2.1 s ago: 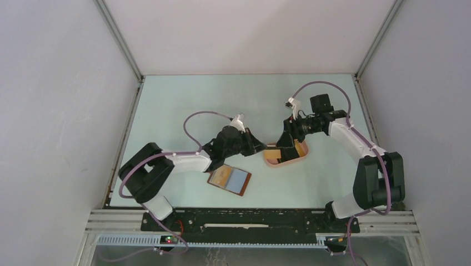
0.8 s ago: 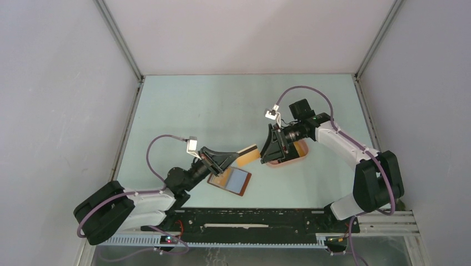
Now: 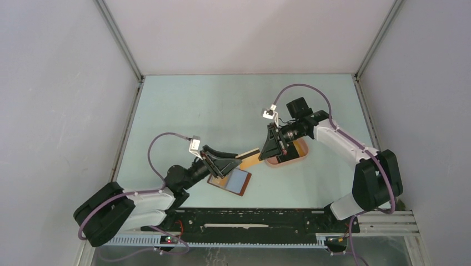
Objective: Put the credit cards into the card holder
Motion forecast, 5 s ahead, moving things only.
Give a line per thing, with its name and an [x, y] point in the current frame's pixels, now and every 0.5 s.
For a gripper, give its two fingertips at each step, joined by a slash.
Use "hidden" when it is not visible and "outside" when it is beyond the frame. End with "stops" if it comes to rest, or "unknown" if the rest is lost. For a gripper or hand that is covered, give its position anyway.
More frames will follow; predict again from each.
orange card with black stripe: [249, 158] [251, 168] [252, 176] [253, 180] [253, 180] [254, 179] [239, 173] [230, 170] [224, 167] stops
robot's left gripper: [238, 154]/[241, 159] [229, 150]/[235, 162] [235, 159]/[241, 168] [245, 167]/[249, 174] [251, 173]/[253, 177] [254, 176]/[254, 176] [237, 169]/[237, 169] [226, 167]/[226, 167] [221, 164]/[221, 164] [221, 161]/[221, 161] [219, 161]/[219, 161]
robot's right gripper: [259, 159]/[259, 159] [261, 168]/[261, 168] [261, 174]/[261, 174] [262, 176]/[262, 176] [262, 178]/[262, 178] [263, 178]/[262, 176] [269, 172]/[267, 166] [259, 197]/[259, 197] [248, 200]/[248, 200] [240, 199]/[240, 199] [238, 194]/[238, 194]

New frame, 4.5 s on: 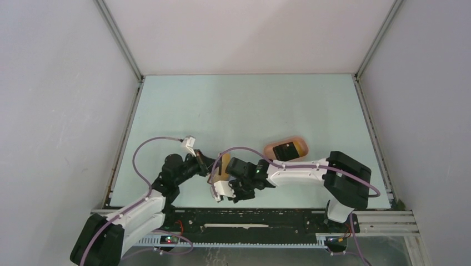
robot's right gripper: [239, 199]/[239, 199] [238, 193]/[238, 193] [247, 182]/[247, 182] [248, 182]/[248, 182] [250, 178]/[250, 178] stops

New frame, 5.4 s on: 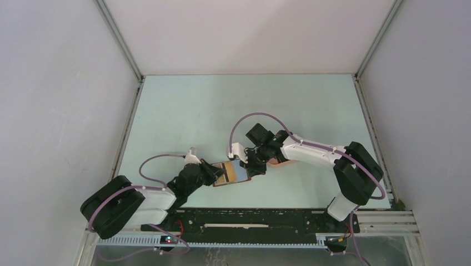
orange card with black stripe: [229, 172] [231, 172] [234, 172] [236, 171] [237, 172] [234, 173] [232, 175] [232, 176] [235, 176] stops
robot's left gripper: [225, 170]/[225, 170] [227, 170]/[227, 170] [231, 170]/[231, 170] [233, 171]/[236, 169] [233, 171]/[238, 168] [230, 172]/[238, 169] [226, 172]/[236, 170] [226, 173]/[236, 170] [229, 174]/[237, 173] [230, 174]/[239, 173] [225, 170]/[234, 171]
robot's right gripper: [250, 175]/[250, 175] [250, 175]/[250, 175] [249, 174]/[249, 174] [249, 174]/[249, 174] [247, 170]/[247, 170] [245, 165]/[245, 165] [246, 164]/[246, 164] [247, 163]/[247, 163] stops

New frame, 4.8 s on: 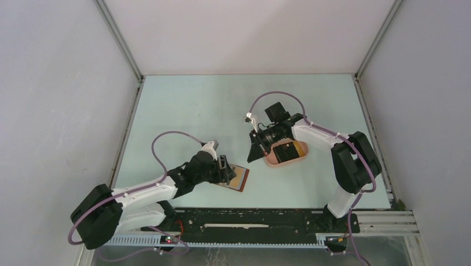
brown card holder with clear sleeves: [229, 176] [229, 176] [229, 176] [229, 176] [231, 174] [234, 172] stops
robot's left gripper: [224, 174]/[235, 174] [222, 161]/[234, 166] [214, 164]/[226, 167] [205, 169]/[218, 169] [211, 174]/[219, 173] [220, 173]/[226, 172] [216, 175]/[225, 174] [222, 176]/[233, 176] [231, 172]/[241, 173] stops
robot's right gripper: [248, 160]/[248, 160] [249, 162]/[249, 162] [240, 175]/[241, 175] [239, 176]/[242, 176] [241, 173]/[245, 174] [245, 166]/[249, 167] [245, 164]/[248, 165] [243, 163]/[245, 164] [242, 164]/[244, 165] [240, 166]/[242, 167] [236, 166]/[238, 167]

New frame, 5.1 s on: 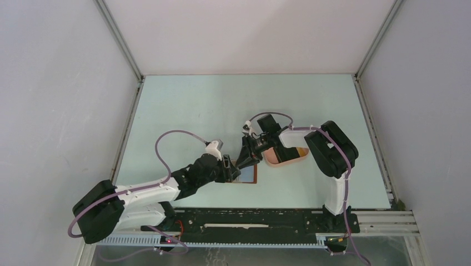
black card: [286, 152] [286, 152] [286, 152] [286, 152] [286, 152] [286, 152] [286, 152] [285, 152] [282, 153] [278, 154] [276, 155]
robot's left gripper: [231, 171]/[240, 172] [231, 171]/[235, 171] [230, 171]/[230, 171] [219, 168]/[225, 168] [215, 148]/[230, 152] [230, 154]/[245, 160] [239, 158]/[252, 163] [243, 158]/[256, 163] [246, 160]/[259, 164] stops
robot's right gripper: [236, 166]/[238, 168] [235, 165]/[238, 166] [235, 163]/[238, 165] [243, 151]/[246, 149] [277, 141]/[282, 129] [285, 147]/[295, 142] [285, 150]/[297, 146] [281, 152]/[292, 150] [276, 153]/[286, 152] [273, 153]/[281, 154] [275, 151]/[282, 153]

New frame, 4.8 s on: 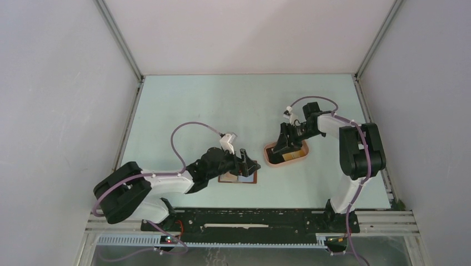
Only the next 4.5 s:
robot's left gripper: [247, 162]/[260, 165] [250, 162]/[262, 164] [256, 163]/[267, 165] [256, 163]/[267, 165] [258, 161]/[268, 164] [258, 161]/[268, 163] [257, 160]/[266, 161] [255, 159]/[262, 160] [250, 156]/[257, 158] [243, 157]/[251, 159]
robot's right gripper: [274, 151]/[280, 153] [274, 151]/[282, 152] [270, 150]/[278, 152] [268, 149]/[273, 151] [269, 150]/[273, 151] [267, 152]/[269, 153] [263, 152]/[265, 153] [259, 157]/[262, 158] [263, 155]/[265, 155] [268, 153]/[271, 153]

